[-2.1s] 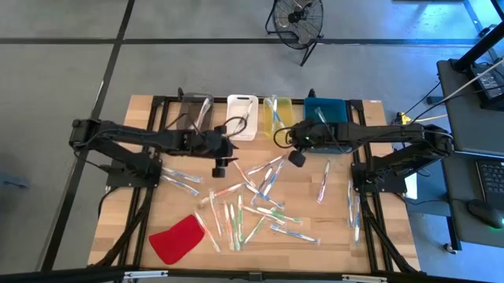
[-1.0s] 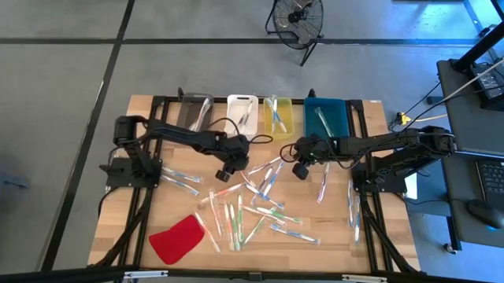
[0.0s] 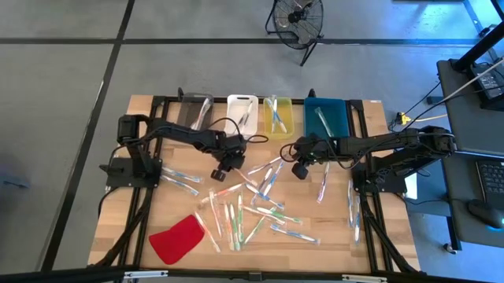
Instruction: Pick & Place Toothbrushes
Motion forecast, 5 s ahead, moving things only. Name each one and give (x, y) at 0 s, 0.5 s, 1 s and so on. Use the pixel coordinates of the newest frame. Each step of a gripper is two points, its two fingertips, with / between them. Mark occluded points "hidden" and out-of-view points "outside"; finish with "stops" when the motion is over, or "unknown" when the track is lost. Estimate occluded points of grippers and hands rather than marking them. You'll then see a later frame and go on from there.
wrapped orange toothbrush: (242, 175) (241, 176) (235, 178) (230, 153) (215, 129) (198, 106) (199, 103) (198, 108) (198, 111) (198, 114) (200, 116)
robot's left gripper: (233, 167)/(232, 169) (229, 173)/(228, 174) (223, 173)/(223, 173) (220, 155)/(220, 156) (202, 126)/(203, 127) (190, 113)/(191, 113) (194, 114)/(195, 114) (193, 118)/(194, 118) (193, 119)/(195, 119) (191, 118)/(196, 120) (188, 113)/(197, 119)

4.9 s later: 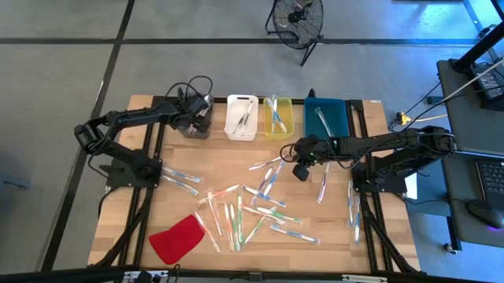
wrapped purple toothbrush: (324, 182) (324, 182) (324, 182) (324, 182) (324, 182) (324, 182) (323, 182) (322, 182) (316, 182) (303, 177) (289, 173)
robot's left gripper: (188, 115)/(197, 120) (186, 113)/(196, 119) (193, 121)/(202, 128) (199, 121)/(206, 128) (207, 135)/(213, 144) (219, 147)/(224, 158) (223, 158)/(228, 169) (224, 159)/(228, 169) (224, 160)/(228, 171) (224, 160)/(229, 171) (236, 158)/(240, 169)
robot's right gripper: (293, 160)/(293, 160) (293, 164)/(294, 163) (303, 172)/(303, 172) (317, 182)/(318, 182) (323, 184)/(326, 183) (321, 184)/(330, 182) (318, 187)/(327, 185) (319, 189)/(324, 188) (320, 193)/(321, 192) (310, 189)/(310, 189) (291, 180)/(291, 180)

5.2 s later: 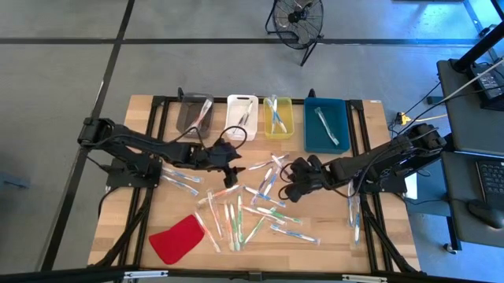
wrapped purple toothbrush: (283, 171) (275, 165) (267, 159) (260, 156) (258, 155) (258, 155) (257, 154) (252, 138) (243, 115) (238, 105) (238, 108)
robot's left gripper: (241, 158)/(245, 168) (248, 153)/(251, 163) (254, 147)/(254, 159) (254, 140)/(254, 151) (256, 137)/(256, 147) (256, 141)/(256, 143) (256, 141)/(257, 143) (254, 128)/(254, 129) (247, 104)/(247, 104) (239, 95)/(240, 95) (243, 102)/(244, 103)
robot's right gripper: (288, 177)/(289, 176) (279, 169)/(279, 168) (265, 161)/(266, 160) (260, 153)/(260, 152) (257, 157)/(257, 156) (257, 155)/(257, 154) (258, 155)/(259, 153) (264, 163)/(268, 153) (269, 172)/(272, 161) stops

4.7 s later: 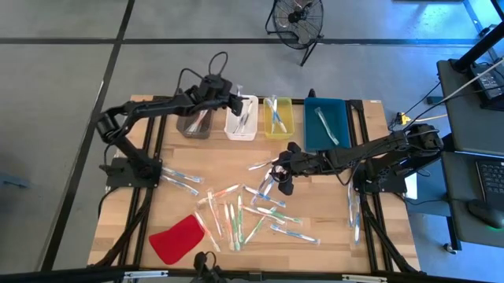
wrapped purple toothbrush: (238, 106) (239, 110) (239, 113) (238, 113) (239, 114) stops
robot's left gripper: (242, 99)/(242, 99) (242, 103)/(243, 104) (243, 107)/(243, 108) (242, 106)/(244, 108) (240, 105)/(245, 109) (240, 103)/(246, 108) (239, 122)/(243, 128) (242, 150)/(244, 157) (240, 164)/(243, 172) stops
robot's right gripper: (270, 173)/(272, 164) (270, 173)/(272, 165) (270, 173)/(272, 164) (271, 173)/(273, 165) (272, 172)/(274, 166) (274, 172)/(275, 167) (278, 176)/(277, 165) (278, 179)/(275, 168) (275, 181)/(272, 171) (275, 182)/(273, 173) (278, 183)/(277, 179)

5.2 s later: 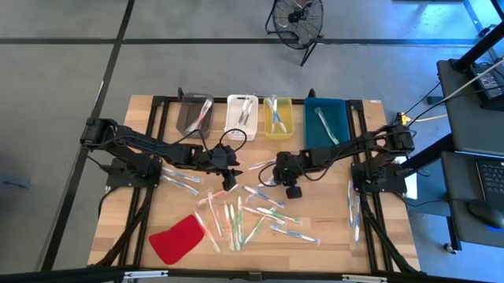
wrapped blue toothbrush: (278, 179) (287, 173) (300, 159) (284, 146) (279, 122) (276, 109) (276, 110) stops
robot's left gripper: (240, 165)/(242, 172) (239, 165)/(242, 173) (239, 165)/(242, 172) (239, 166)/(241, 173) (238, 169)/(241, 176) (237, 168)/(240, 176) (237, 168)/(239, 176) (232, 179)/(234, 186) (222, 198)/(221, 206) (221, 206)/(216, 214) (220, 211)/(213, 217)
robot's right gripper: (279, 184)/(279, 182) (287, 182)/(286, 181) (292, 176)/(292, 175) (281, 148)/(282, 147) (277, 120)/(277, 119) (279, 108)/(280, 108) (276, 112)/(277, 112) (280, 115)/(281, 115) stops

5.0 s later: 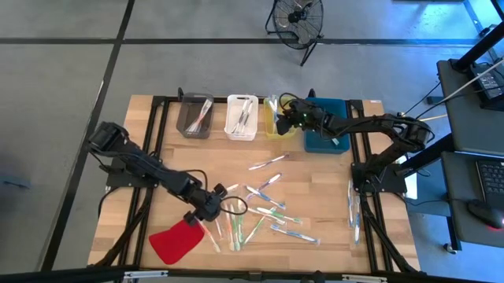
wrapped orange toothbrush: (215, 214) (215, 214) (214, 215) (215, 215) (218, 211) (209, 203) (198, 178) (192, 154) (194, 130) (195, 111) (198, 106)
robot's left gripper: (220, 211)/(213, 217) (218, 210)/(211, 216) (214, 212)/(212, 214) (215, 213)/(214, 214) (216, 209)/(215, 210) (205, 204)/(204, 205) (199, 183)/(198, 184) (202, 145)/(203, 146) (193, 118)/(194, 119) (193, 112)/(194, 112) (196, 110)/(197, 111)
robot's right gripper: (277, 115)/(282, 112) (276, 118)/(279, 115) (276, 118)/(278, 116) (287, 123)/(288, 122) (292, 139)/(293, 138) (291, 144)/(292, 143) (288, 149)/(288, 149) stops

